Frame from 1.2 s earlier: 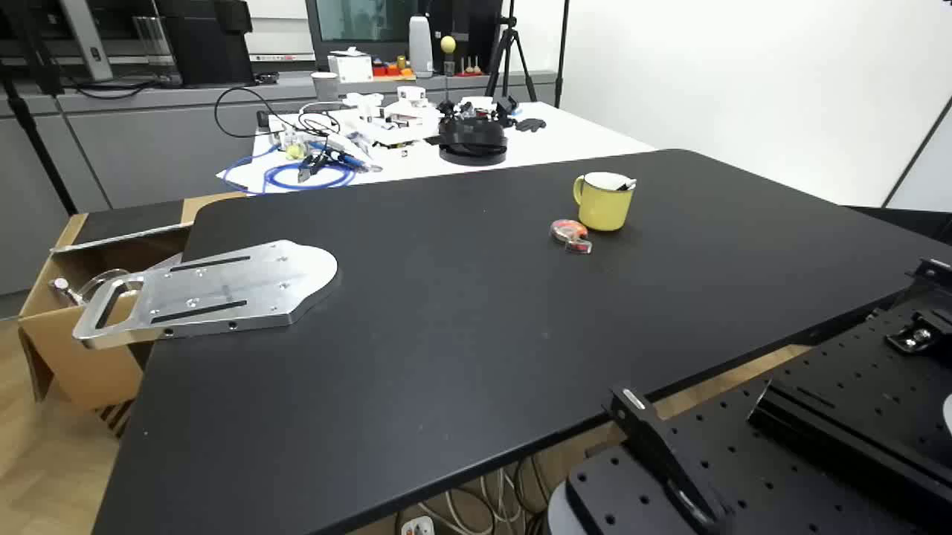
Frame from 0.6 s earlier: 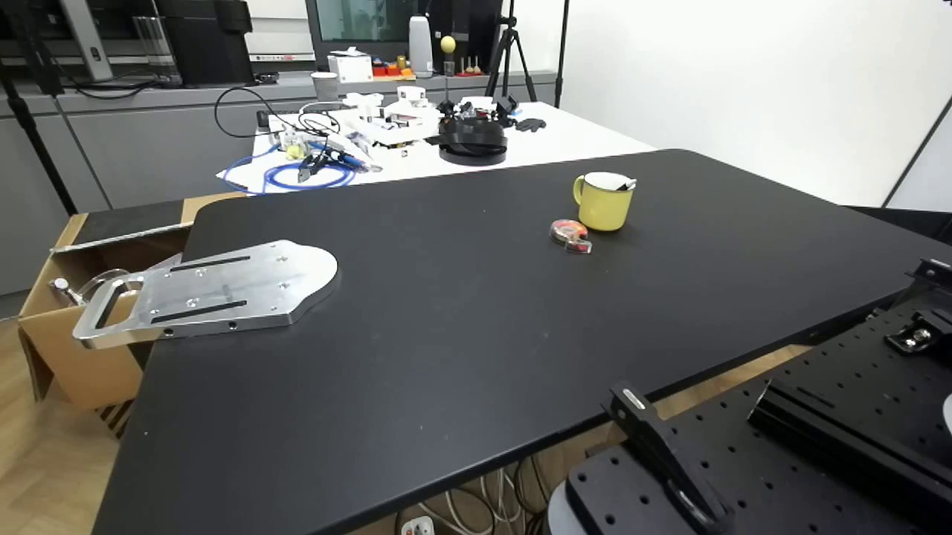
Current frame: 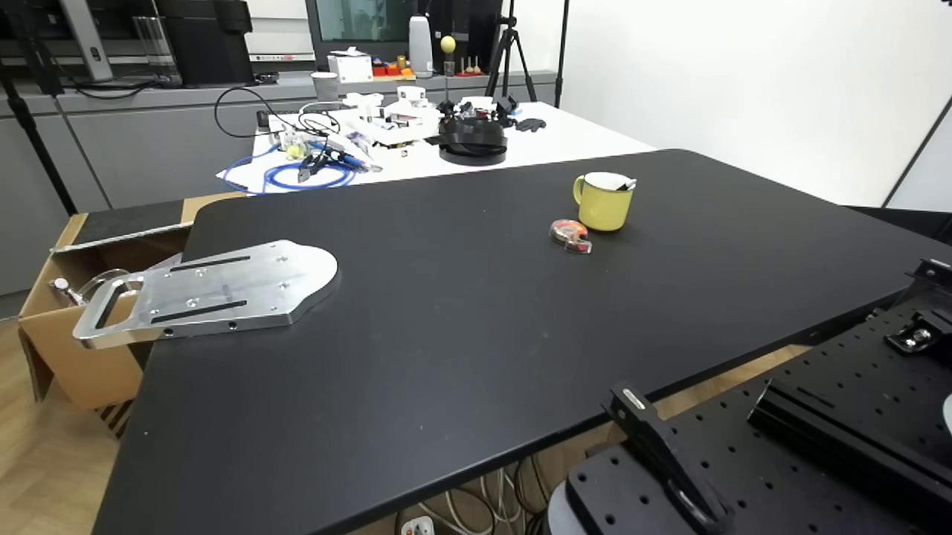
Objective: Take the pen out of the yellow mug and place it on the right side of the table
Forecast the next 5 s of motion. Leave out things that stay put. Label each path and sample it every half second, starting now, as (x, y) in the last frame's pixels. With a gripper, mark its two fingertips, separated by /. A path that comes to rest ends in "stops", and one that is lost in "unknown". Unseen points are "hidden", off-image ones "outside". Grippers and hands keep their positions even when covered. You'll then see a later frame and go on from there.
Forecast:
gripper: outside (897, 10)/(888, 11) (816, 26)/(797, 31) (742, 52)/(707, 62) (694, 79)/(651, 90) (673, 111)/(632, 119) (661, 143)/(628, 148) (663, 154)/(630, 157) (659, 158)/(624, 163) (656, 164)/(620, 171) (654, 170)/(619, 177)

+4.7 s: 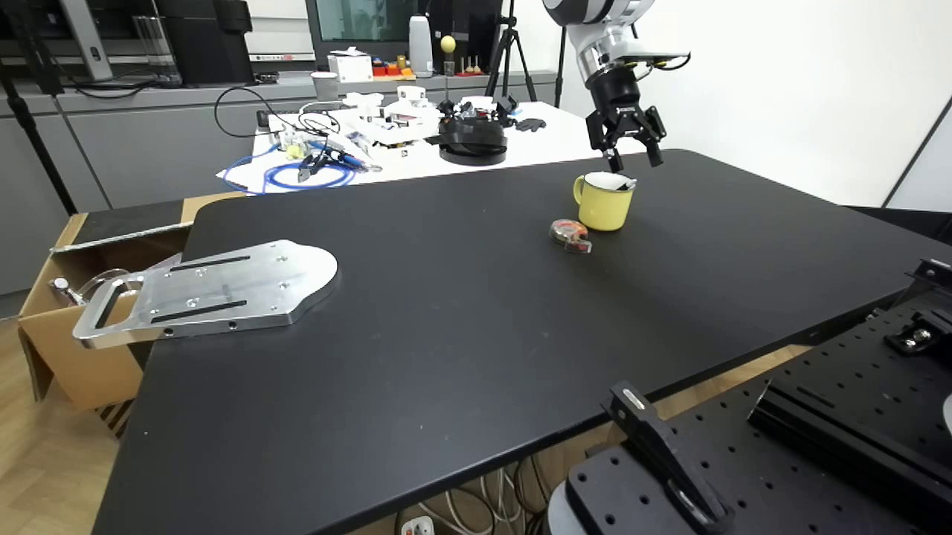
black and white pen: (613, 201) (613, 201) (613, 201) (613, 201) (613, 201) (615, 193) (629, 157) (642, 120) (655, 132) (669, 156) (669, 180)
gripper: (655, 166)/(619, 173) (652, 174)/(621, 179) (644, 180)/(632, 182) (645, 183)/(627, 187) (643, 190)/(631, 193) (640, 191)/(635, 192) (648, 157)/(643, 158) (669, 106)/(664, 106) (701, 113)/(696, 113) (696, 160)/(692, 160) (684, 193)/(679, 194)

